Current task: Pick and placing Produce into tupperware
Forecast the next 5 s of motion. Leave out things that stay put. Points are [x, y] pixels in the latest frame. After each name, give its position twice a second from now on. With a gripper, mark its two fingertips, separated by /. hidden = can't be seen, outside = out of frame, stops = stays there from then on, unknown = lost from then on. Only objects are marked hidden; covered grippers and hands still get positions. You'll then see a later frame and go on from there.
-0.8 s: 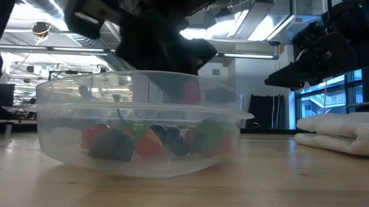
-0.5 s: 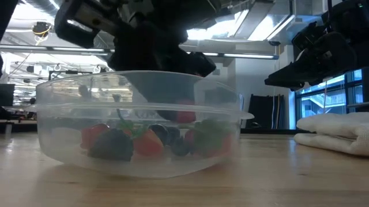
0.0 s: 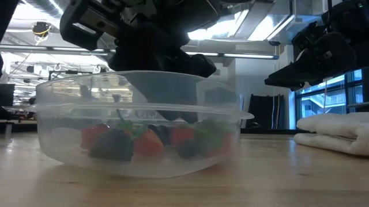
small red berry: [182, 136] [176, 137] stops
dark blueberry: [187, 149] [194, 151] [198, 152] stops
robot's left gripper: [191, 119]/[173, 115] [187, 68]/[175, 61] [153, 46]/[151, 43] [114, 49]/[114, 47] [99, 52]/[98, 49] [99, 63]/[99, 61] [101, 66]/[101, 64] stops
robot's right gripper: [267, 80]/[263, 83] [267, 79]/[263, 83] [261, 71]/[260, 75] [272, 61]/[270, 66] [280, 52]/[277, 58] [282, 58]/[280, 64] [282, 60]/[279, 66] stops

